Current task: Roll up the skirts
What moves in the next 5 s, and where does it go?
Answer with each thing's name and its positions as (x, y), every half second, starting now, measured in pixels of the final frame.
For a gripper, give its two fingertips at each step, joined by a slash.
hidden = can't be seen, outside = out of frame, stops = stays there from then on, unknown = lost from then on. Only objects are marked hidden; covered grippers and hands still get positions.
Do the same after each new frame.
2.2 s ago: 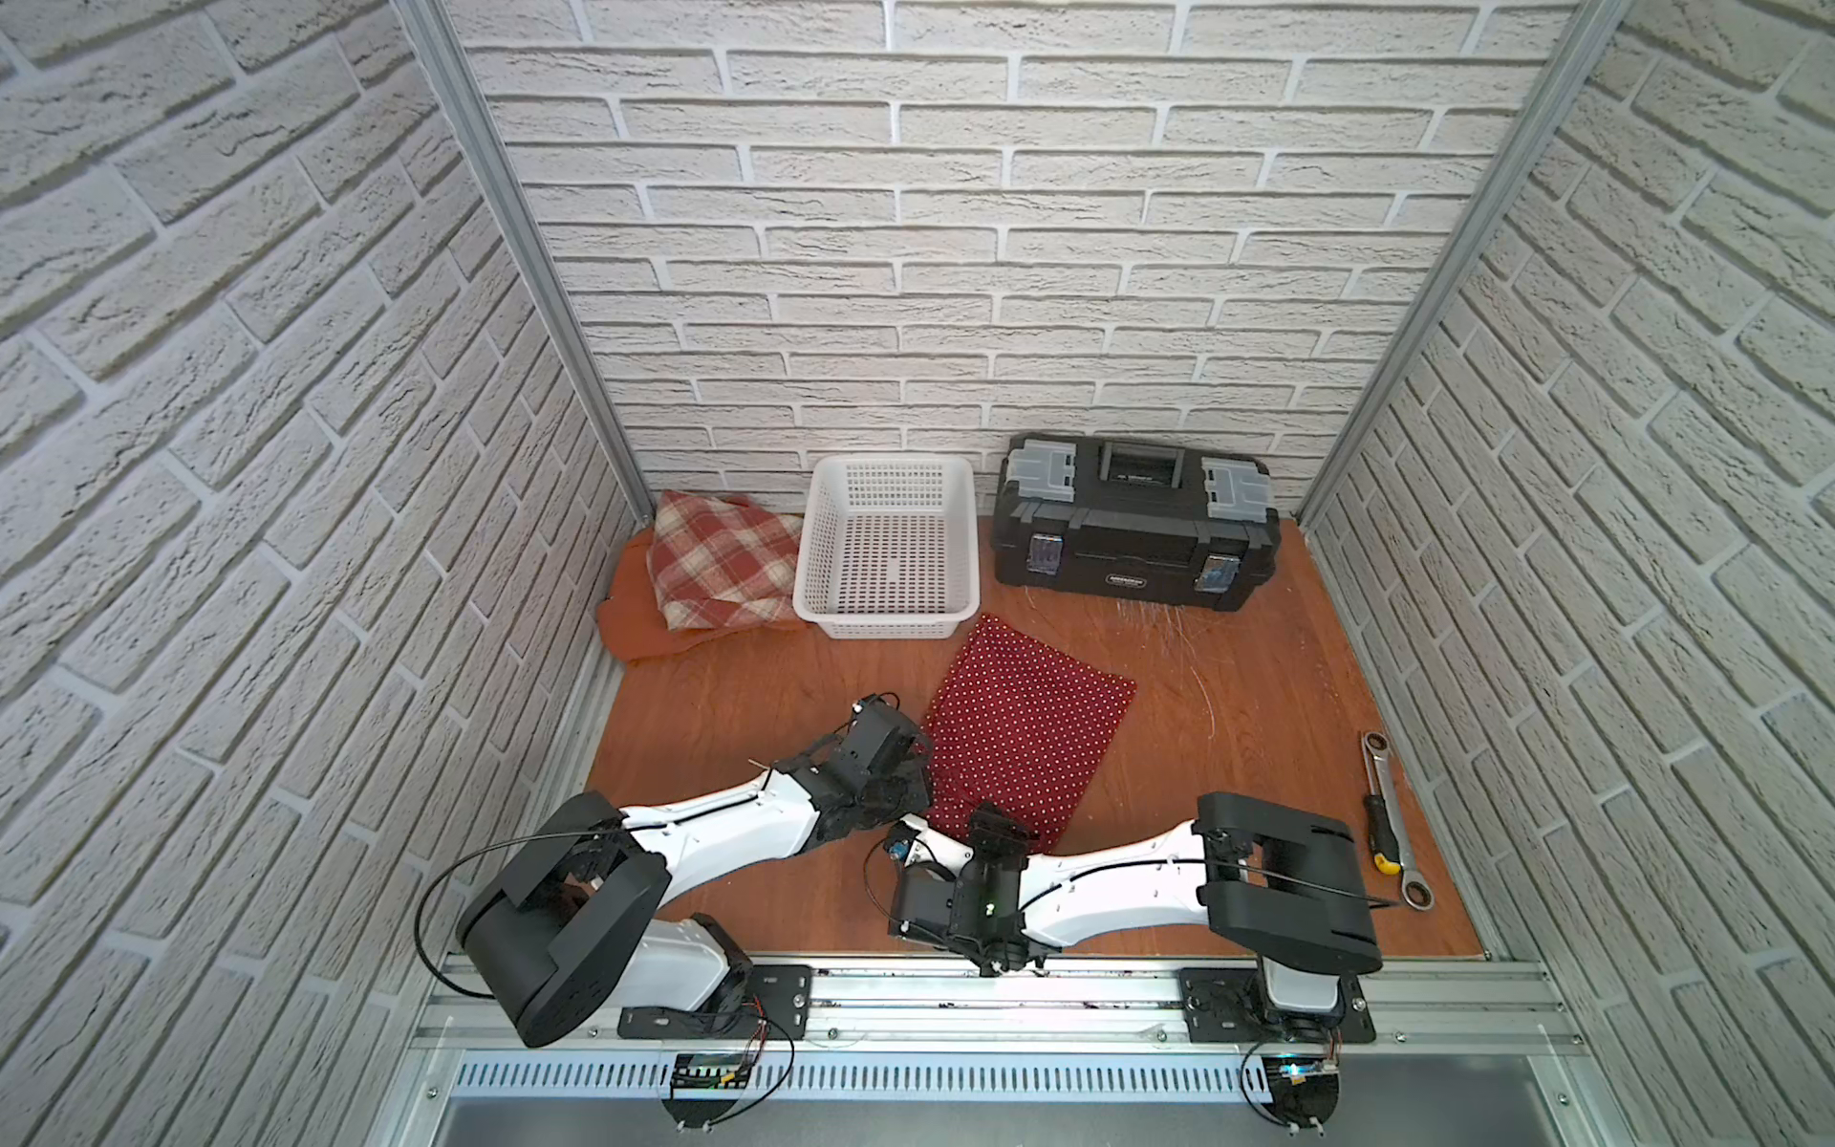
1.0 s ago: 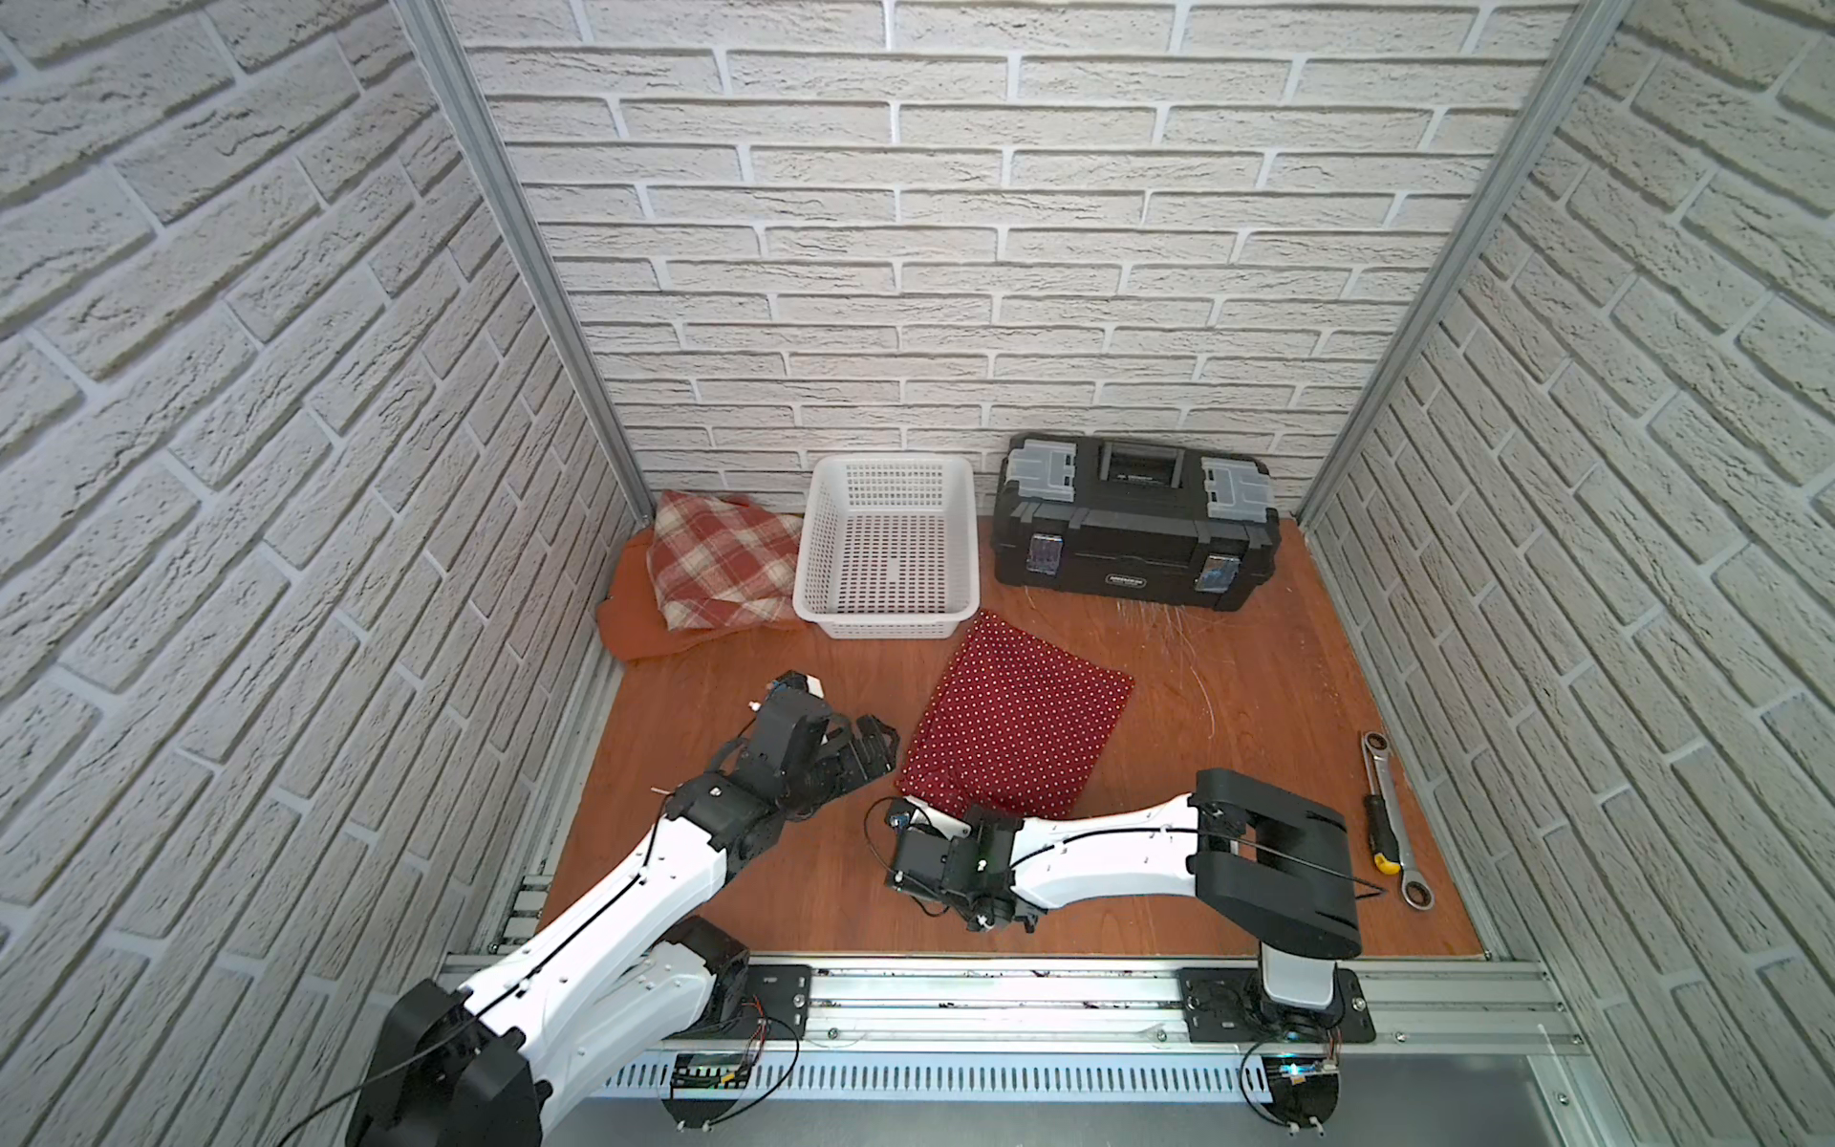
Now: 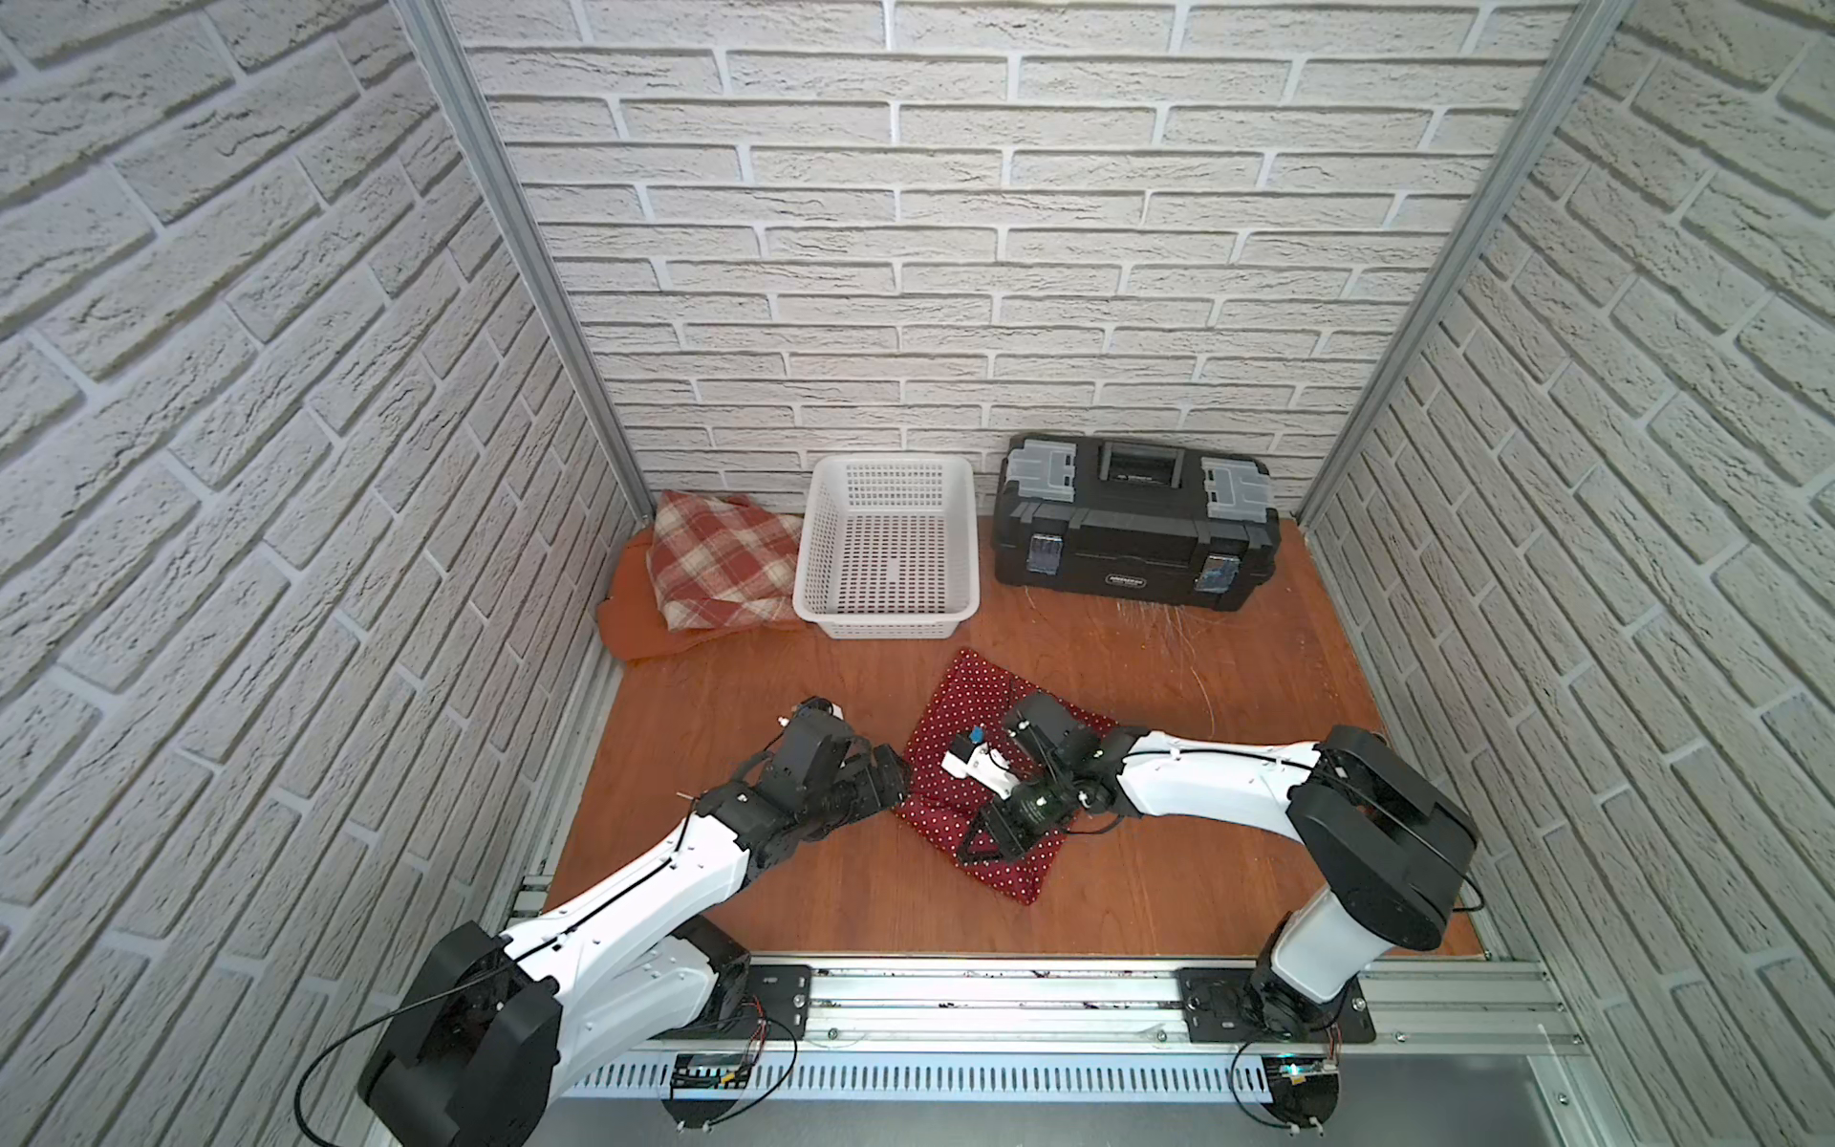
robot's left gripper: (852, 797)/(909, 771) (870, 798)/(926, 776) (877, 803)/(933, 784) (878, 788)/(917, 775) (886, 800)/(931, 786) (914, 782)/(932, 778) (924, 769)/(929, 768) (906, 789)/(912, 788) stops
robot's right gripper: (960, 857)/(963, 855) (978, 835)/(983, 835) (974, 832)/(984, 831) (974, 831)/(983, 830) (974, 832)/(983, 831) (976, 831)/(984, 830) (999, 825)/(1020, 818) (1000, 878)/(1025, 842) (974, 894)/(991, 846) (962, 852)/(976, 817) (965, 828)/(968, 823)

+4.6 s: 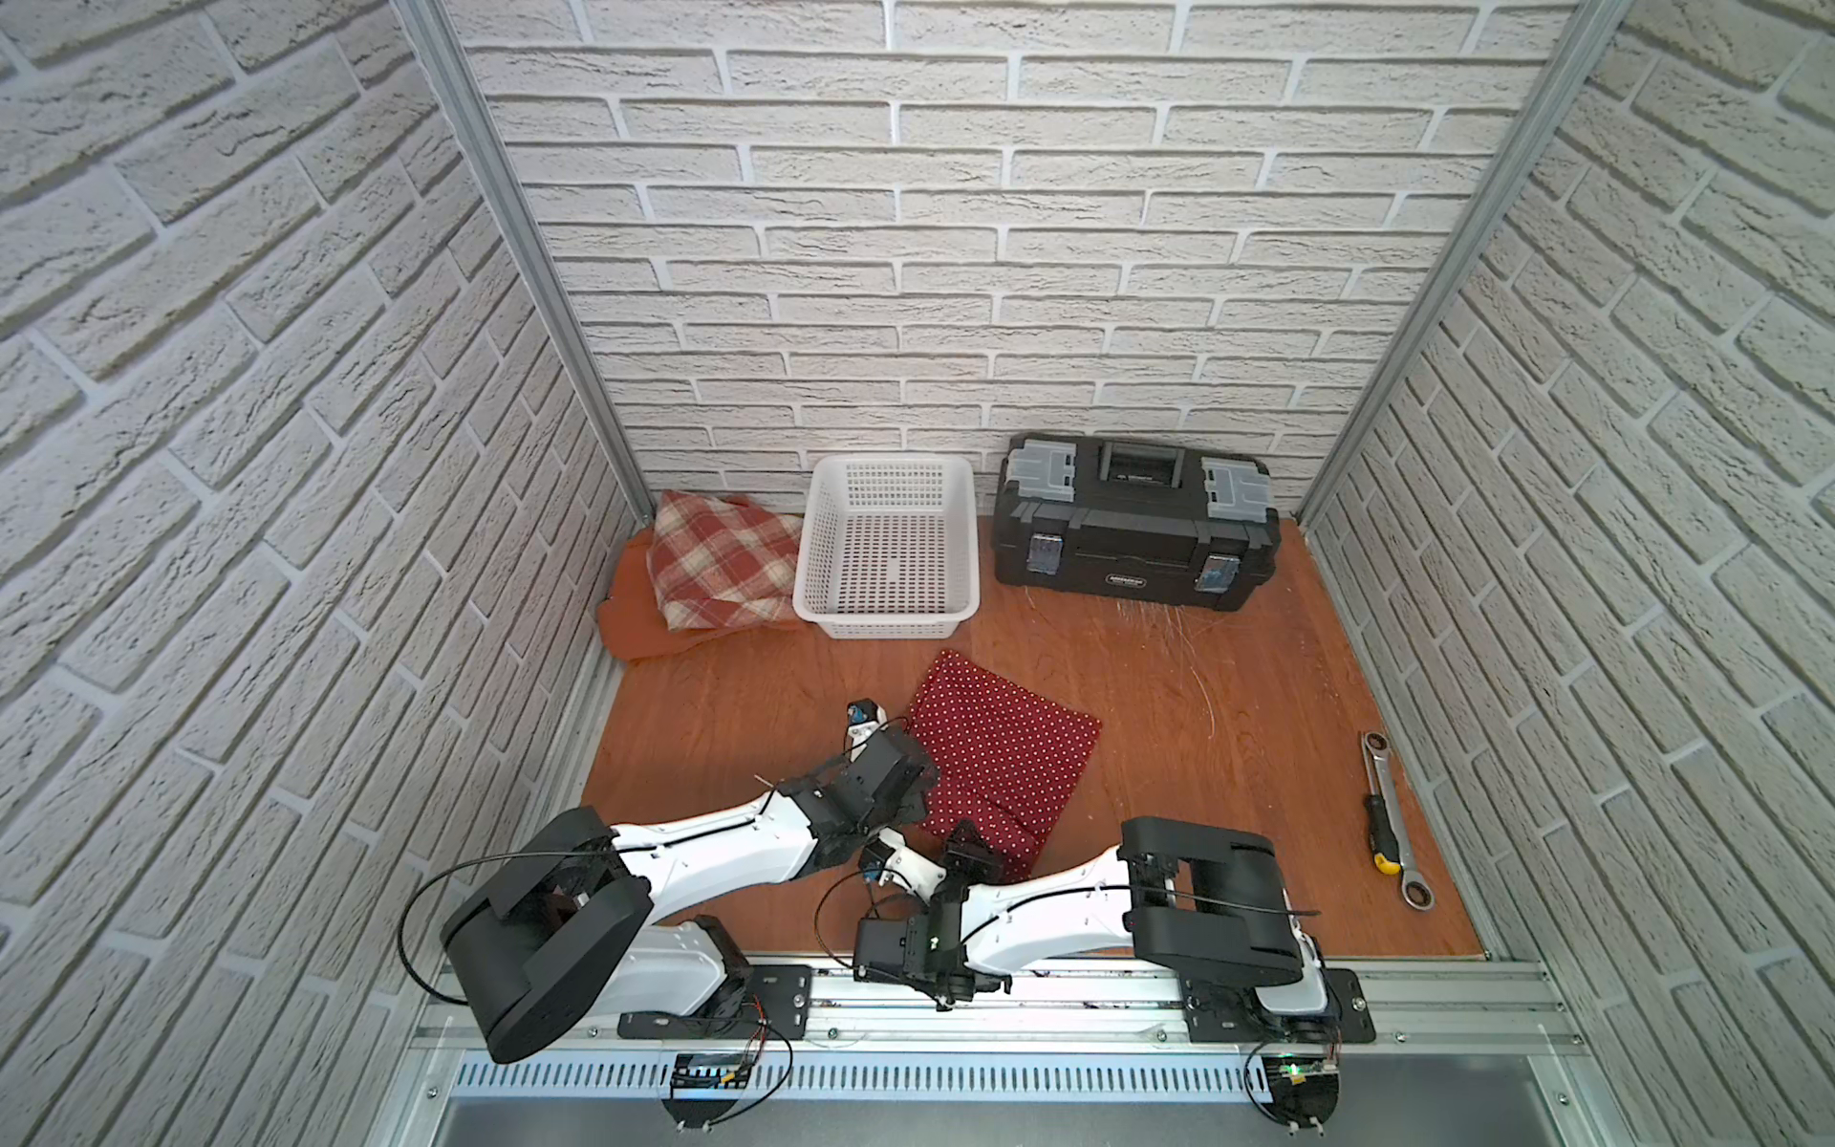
red polka-dot skirt: (995, 757) (990, 759) (991, 760) (1004, 760) (982, 807) (985, 803) (987, 797) stops
robot's left gripper: (904, 793)/(909, 792) (903, 781)/(909, 780) (832, 780)/(896, 754) (785, 795)/(847, 759) (804, 800)/(864, 766) (827, 799)/(887, 770) (840, 798)/(902, 773) (857, 792)/(920, 775) (899, 780)/(941, 775) (946, 756)/(950, 756) (925, 775)/(930, 775)
robot's right gripper: (960, 847)/(972, 818) (964, 828)/(966, 823) (988, 817)/(990, 812) (984, 859)/(987, 853) (967, 887)/(970, 883) (967, 841)/(970, 840) (981, 835)/(990, 834) (990, 830)/(998, 828) (988, 830)/(994, 828) (990, 829)/(1001, 825) (1006, 827)/(1030, 815)

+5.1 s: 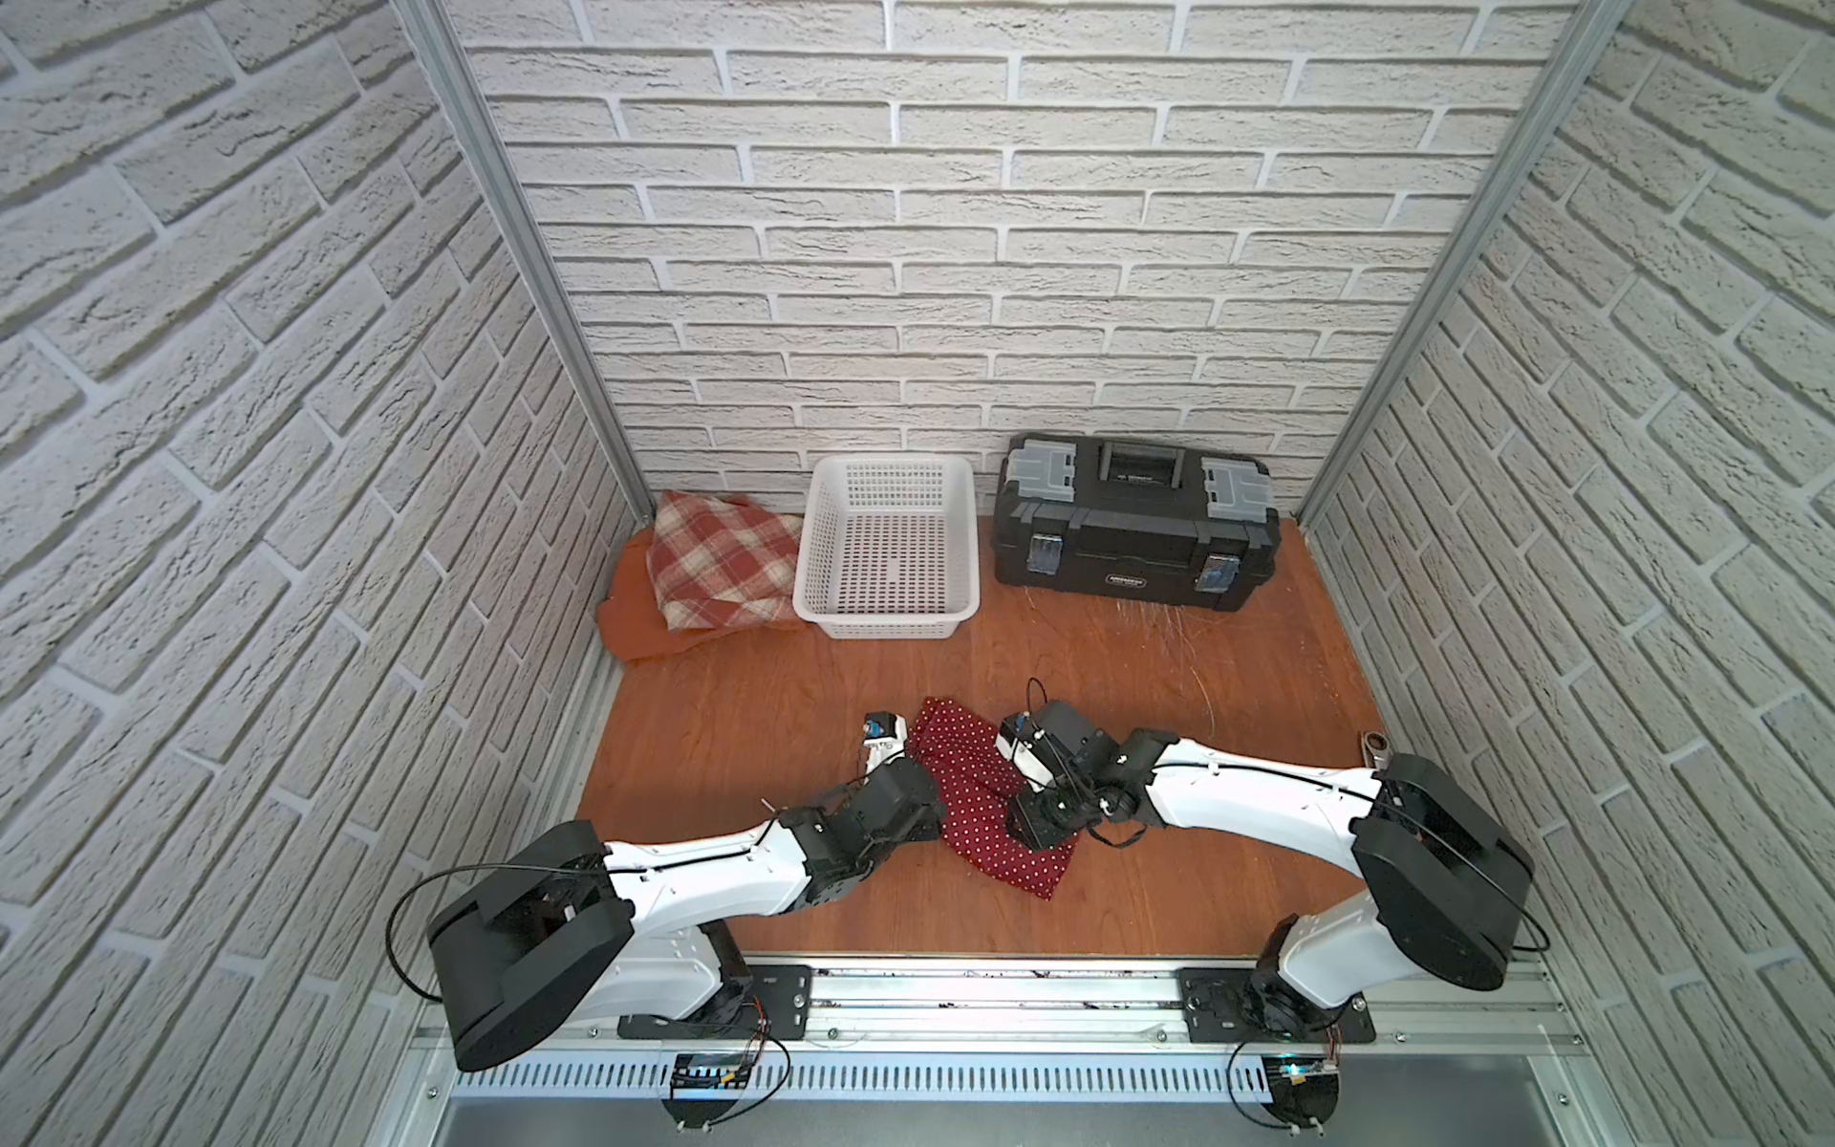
red polka-dot skirt: (998, 794) (989, 786) (989, 786) (982, 787) (974, 789) (969, 788) (965, 794) (951, 829) (961, 836) (966, 818) (973, 801)
robot's left gripper: (920, 784)/(925, 783) (904, 788)/(910, 788) (901, 790)/(906, 789) (899, 792)/(904, 791) (898, 796)/(903, 795) (888, 801)/(909, 796) (782, 785)/(844, 750) (785, 801)/(845, 765) (804, 804)/(864, 773) (816, 798)/(875, 769) (840, 789)/(900, 763)
robot's right gripper: (1010, 830)/(1034, 817) (1005, 865)/(1029, 835) (985, 919)/(1005, 872) (972, 870)/(987, 828) (988, 845)/(994, 824) (993, 839)/(995, 831) (993, 843)/(995, 835) (974, 904)/(979, 893) (961, 884)/(966, 877) (964, 850)/(968, 849) (980, 835)/(984, 836)

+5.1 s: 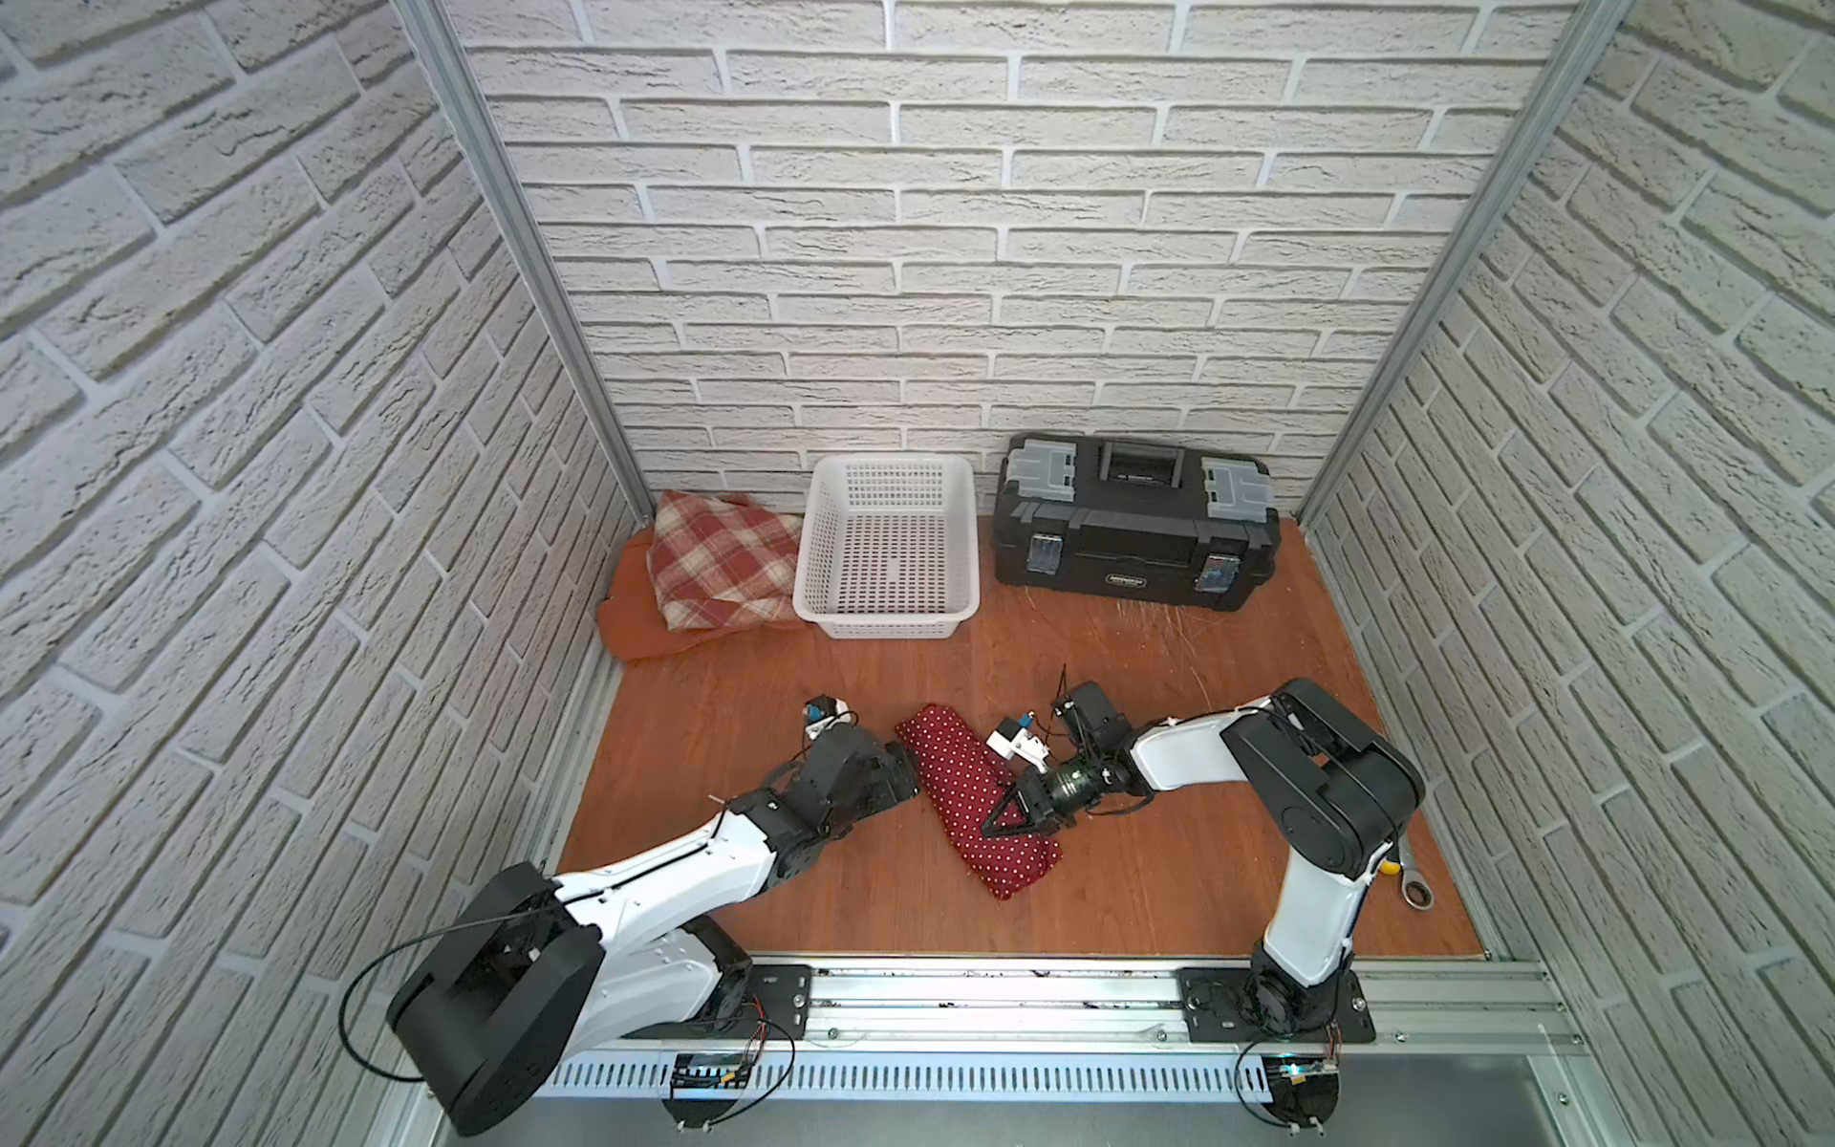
red polka-dot skirt: (978, 800) (989, 794) (993, 786) (998, 781) (1002, 780) (1000, 780) (992, 783) (996, 781) (998, 771) (998, 740) (975, 637)
robot's left gripper: (852, 782)/(913, 758) (908, 773)/(965, 752) (944, 786)/(982, 771) (975, 771)/(981, 769) (973, 773)/(979, 771) (975, 773)/(982, 772) (951, 765)/(982, 758) (809, 683)/(867, 654) (807, 612)/(864, 586) (804, 612)/(863, 588) (795, 619)/(846, 601)
robot's right gripper: (985, 832)/(988, 834) (989, 824)/(992, 827) (994, 814)/(998, 817) (997, 809)/(1004, 813) (1029, 787)/(1061, 787) (995, 778)/(1017, 778) (991, 782)/(995, 783) (988, 783)/(993, 783) (986, 764)/(991, 764) (990, 735)/(994, 735) (971, 635)/(976, 634)

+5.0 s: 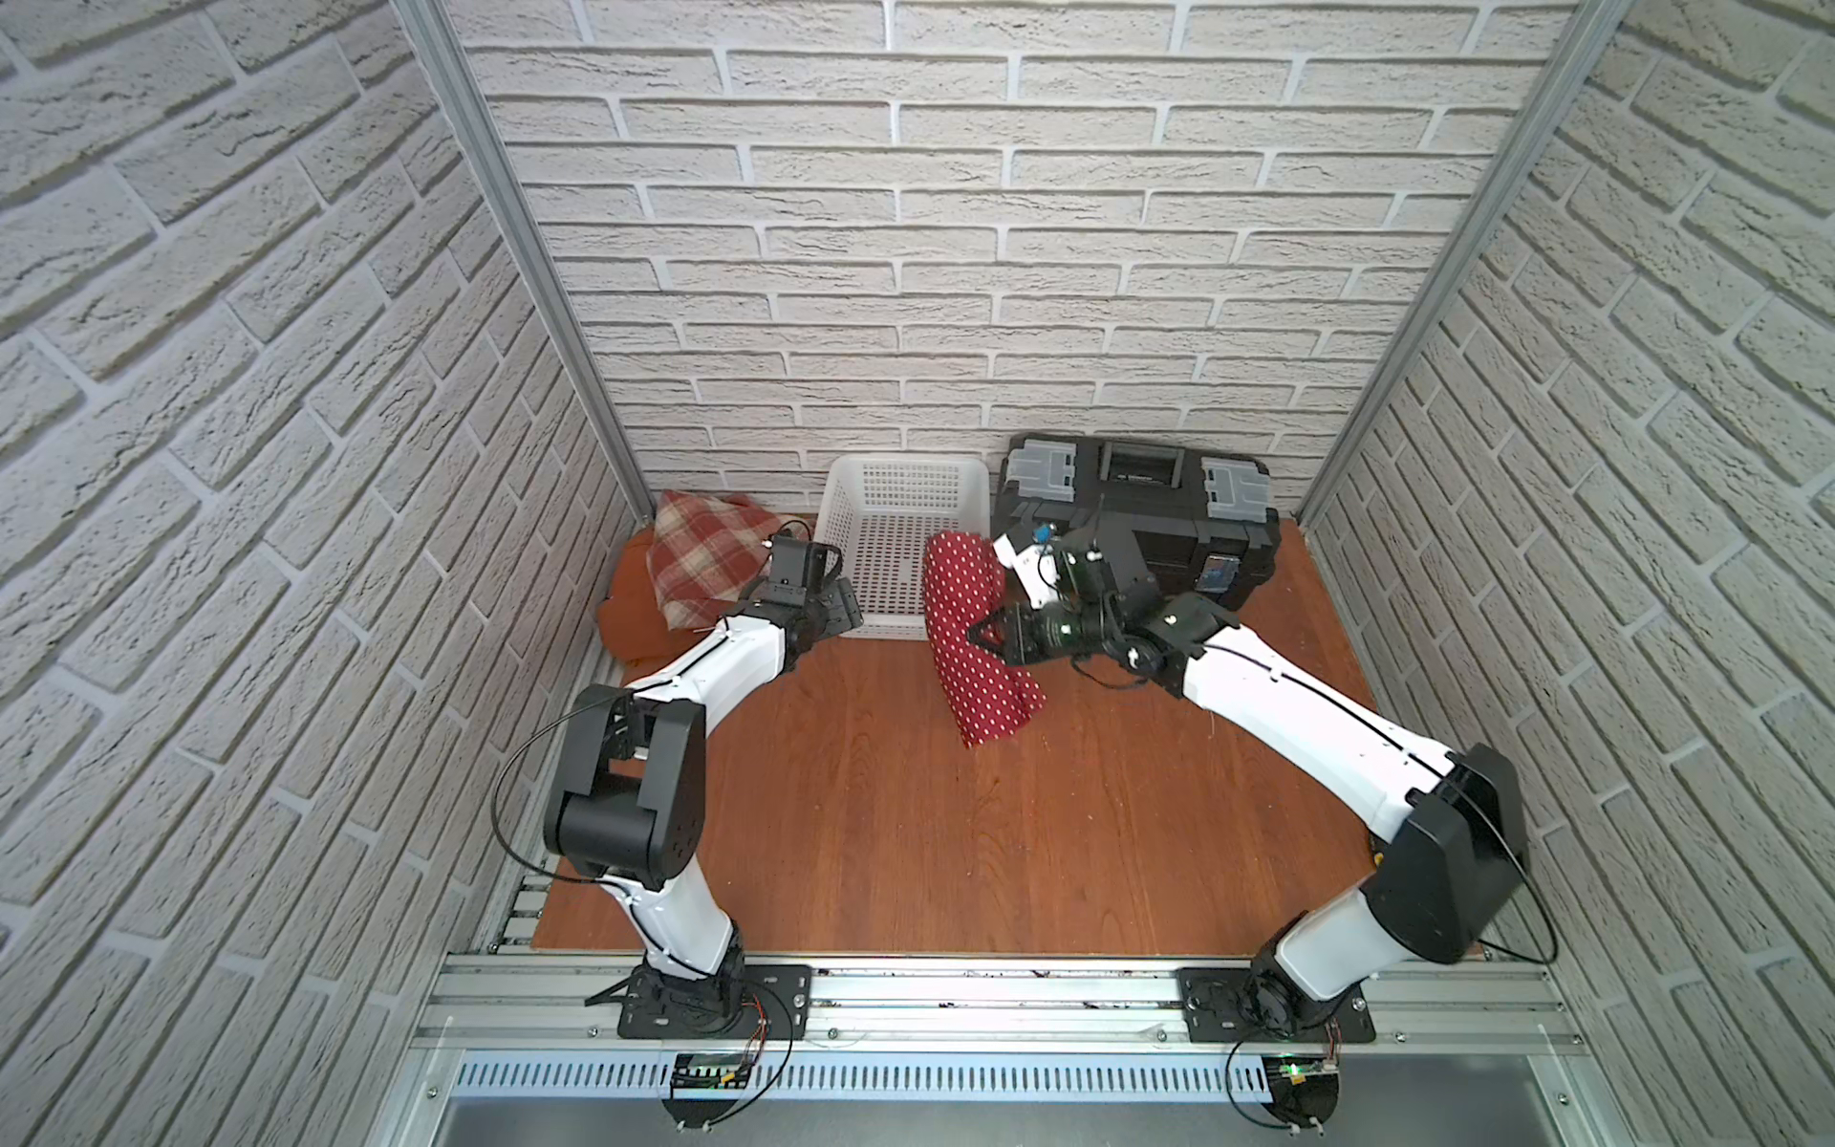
red polka-dot skirt: (975, 637) (938, 553) (931, 527) (931, 542) (935, 577) (936, 581) (938, 585) (936, 573) (938, 558) stops
robot's left gripper: (795, 619)/(846, 601) (819, 592)/(827, 589) (819, 597)/(828, 594) (817, 615)/(826, 611) (819, 631)/(828, 627) (823, 631)/(831, 627) (823, 631)/(832, 627) (823, 627)/(831, 623) (830, 597)/(838, 593) (816, 602)/(846, 587) (731, 577)/(781, 547)
robot's right gripper: (971, 635)/(976, 634) (932, 548)/(938, 548) (931, 512)/(937, 513) (928, 552)/(933, 553) (927, 574)/(933, 574) (929, 580)/(950, 581) (925, 585)/(956, 580) (941, 579)/(976, 570) (963, 642)/(1001, 630) (975, 665)/(1014, 650) (990, 672)/(1030, 656)

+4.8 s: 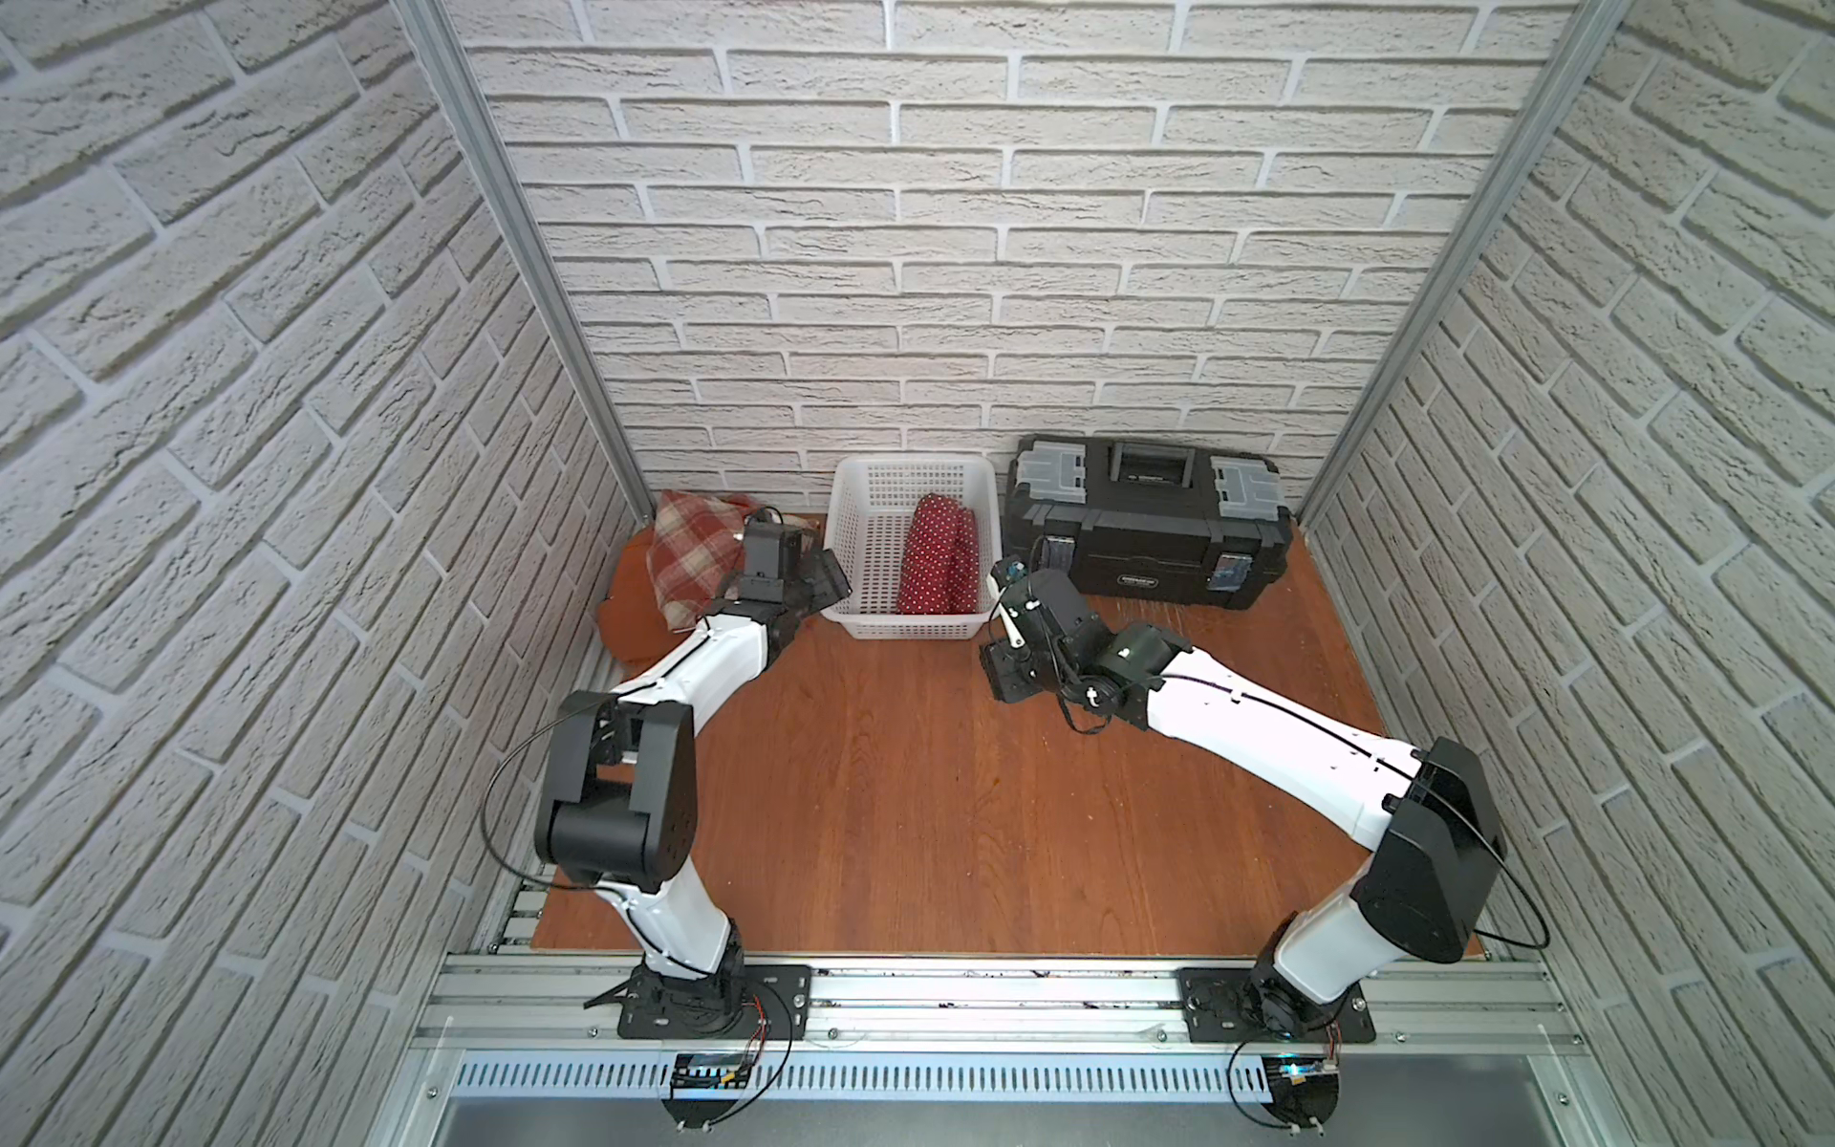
red and beige plaid skirt: (725, 562) (725, 562) (729, 559) (736, 554) (791, 606) (850, 665) (898, 716) (945, 767) (953, 777) stops
robot's left gripper: (785, 590)/(836, 567) (635, 627)/(681, 581) (671, 628)/(702, 593) (686, 568)/(687, 566) (708, 499)/(711, 498) (957, 636)/(960, 635) (878, 725)/(885, 722) (810, 775)/(848, 752) (887, 826)/(959, 818) (927, 781)/(983, 773) (942, 765)/(944, 764)
robot's right gripper: (982, 660)/(1022, 645) (991, 687)/(1030, 670) (995, 699)/(1034, 682) (995, 698)/(1031, 682) (995, 696)/(1030, 681) (1074, 678)/(1117, 667) (1088, 731)/(1136, 719) (1039, 790)/(1082, 779) (1049, 801)/(1093, 792) (1013, 831)/(1051, 819) (1004, 822)/(1008, 821)

